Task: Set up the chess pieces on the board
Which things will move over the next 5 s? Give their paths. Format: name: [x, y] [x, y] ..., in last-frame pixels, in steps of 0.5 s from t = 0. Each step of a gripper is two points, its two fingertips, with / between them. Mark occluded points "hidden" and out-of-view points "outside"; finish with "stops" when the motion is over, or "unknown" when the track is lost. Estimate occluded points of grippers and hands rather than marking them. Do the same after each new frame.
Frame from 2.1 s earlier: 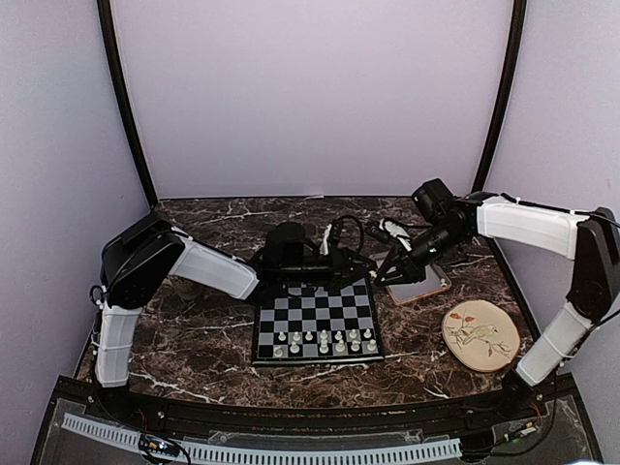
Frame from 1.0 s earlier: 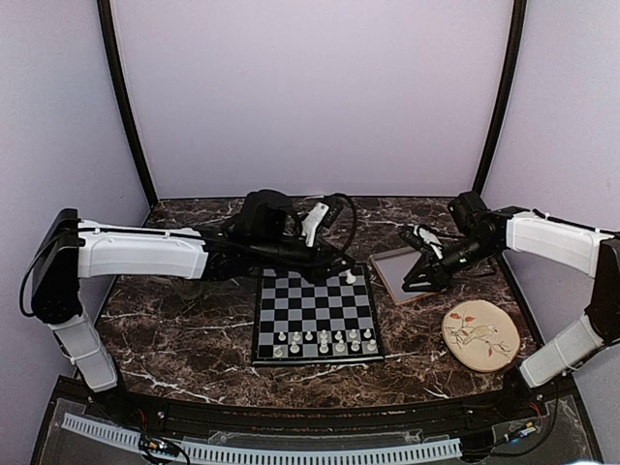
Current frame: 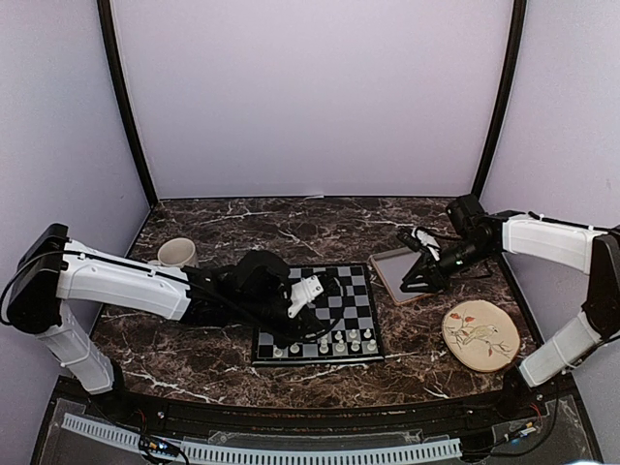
white chess rook: hidden hidden hidden hidden [443, 283] [443, 283] [443, 283] hidden [442, 284] [423, 275] hidden
robot's left gripper: [318, 323]/[320, 328] [315, 333]/[317, 338] [316, 336]/[319, 341] [315, 334]/[319, 342] [312, 306]/[319, 320] [317, 284]/[329, 296] [323, 290]/[335, 301] [323, 294]/[335, 305] [323, 294]/[335, 305] [323, 294]/[335, 306] [318, 287]/[331, 298]
robot's right gripper: [402, 289]/[404, 282] [402, 291]/[404, 284] [402, 292]/[404, 286] [402, 294]/[404, 288] [409, 266]/[412, 261] [424, 274]/[430, 270] [438, 279]/[445, 276] [438, 286]/[445, 282] [439, 285]/[443, 283] [419, 271]/[421, 270] [364, 277]/[365, 275]

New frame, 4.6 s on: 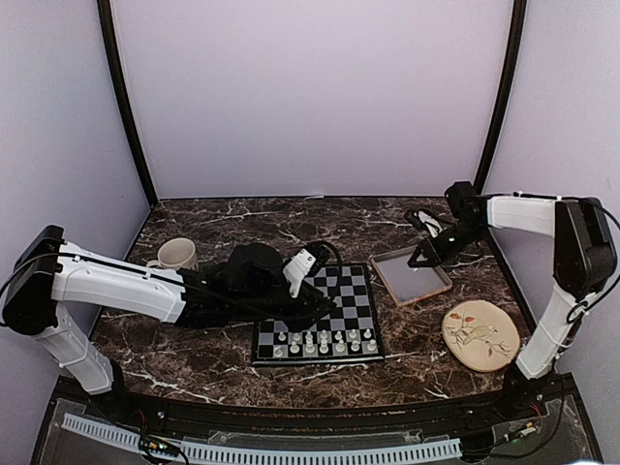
white chess rook: [415, 268] hidden hidden hidden [327, 293] [327, 293] [327, 293] hidden hidden hidden hidden
robot's left gripper: [322, 295]/[334, 306] [315, 281]/[329, 292] [304, 268]/[319, 278] [296, 271]/[312, 281] [297, 263]/[314, 271] [327, 270]/[342, 278] [324, 286]/[336, 295] [328, 291]/[332, 294] [304, 285]/[308, 287] [259, 331]/[262, 334] [267, 347]/[270, 350]
robot's right gripper: [409, 265]/[411, 264] [353, 277]/[355, 275] [336, 283]/[338, 280] [334, 292]/[337, 289] [358, 245]/[362, 241] [403, 257]/[409, 252] [404, 260]/[410, 254] [404, 261]/[410, 255] [404, 262]/[410, 256] [403, 265]/[409, 260] [403, 267]/[408, 261]

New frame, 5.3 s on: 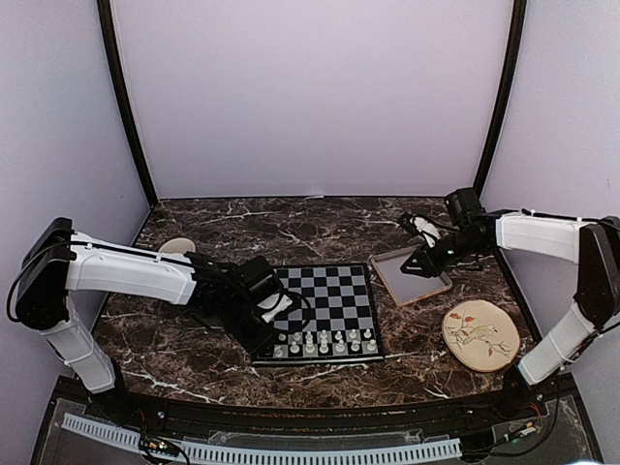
white chess pawn: hidden hidden [428, 259] hidden hidden hidden hidden hidden hidden [422, 258] [403, 267]
robot's left gripper: [267, 345]/[272, 351] [261, 336]/[270, 345] [276, 306]/[287, 314] [281, 305]/[292, 313] [283, 305]/[294, 312] [283, 307]/[295, 315] [284, 310]/[296, 318] stops
robot's right gripper: [403, 269]/[408, 264] [416, 250]/[422, 246] [425, 251]/[429, 246] [428, 258]/[427, 250] [430, 269]/[428, 261] [430, 264]/[428, 258] [428, 262]/[426, 256] [422, 261]/[420, 253] [424, 256]/[422, 249] [423, 256]/[422, 254] [406, 260]/[406, 258]

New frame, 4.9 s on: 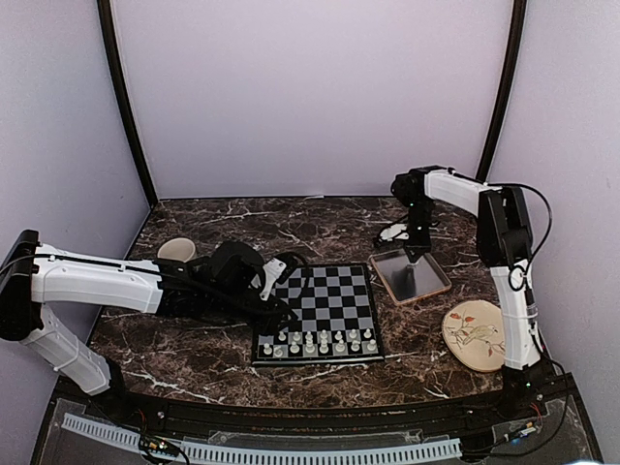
white chess pawn: [411, 265] [350, 274] [321, 298] [321, 298] [321, 298] hidden hidden [321, 298] [286, 303] [269, 325] [264, 335]
robot's left gripper: [285, 312]/[296, 320] [282, 302]/[294, 309] [278, 291]/[290, 297] [283, 289]/[297, 295] [315, 286]/[328, 293] [314, 294]/[325, 300] [316, 297]/[323, 301] [320, 295]/[323, 297] [281, 297]/[284, 299] [264, 323]/[266, 325] [265, 331]/[267, 332]
robot's right gripper: [413, 262]/[412, 260] [353, 267]/[353, 265] [322, 291]/[323, 287] [331, 285]/[332, 279] [391, 281]/[394, 274] [401, 270]/[405, 264] [401, 271]/[405, 265] [401, 273]/[404, 267] [401, 275]/[404, 270] stops

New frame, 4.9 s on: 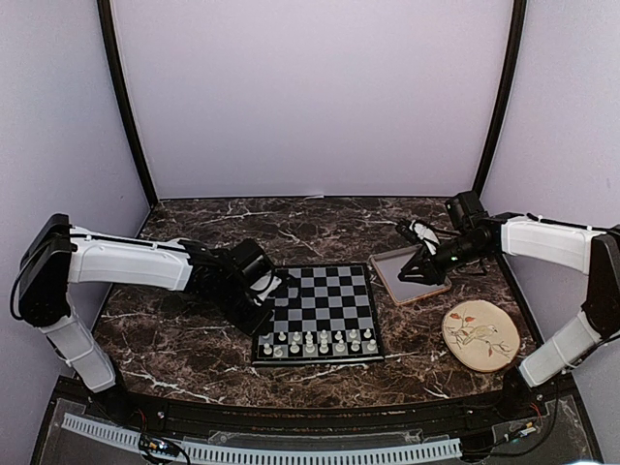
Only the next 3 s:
robot's left gripper: [265, 331]/[267, 332] [265, 333]/[267, 334] [262, 335]/[266, 339] [259, 331]/[267, 337] [260, 267]/[271, 274] [233, 200]/[268, 214] [222, 191]/[259, 203]
robot's right gripper: [400, 277]/[403, 272] [400, 277]/[403, 272] [400, 278]/[403, 272] [400, 276]/[403, 271] [419, 222]/[425, 215] [452, 183]/[487, 179] [454, 187]/[489, 185]

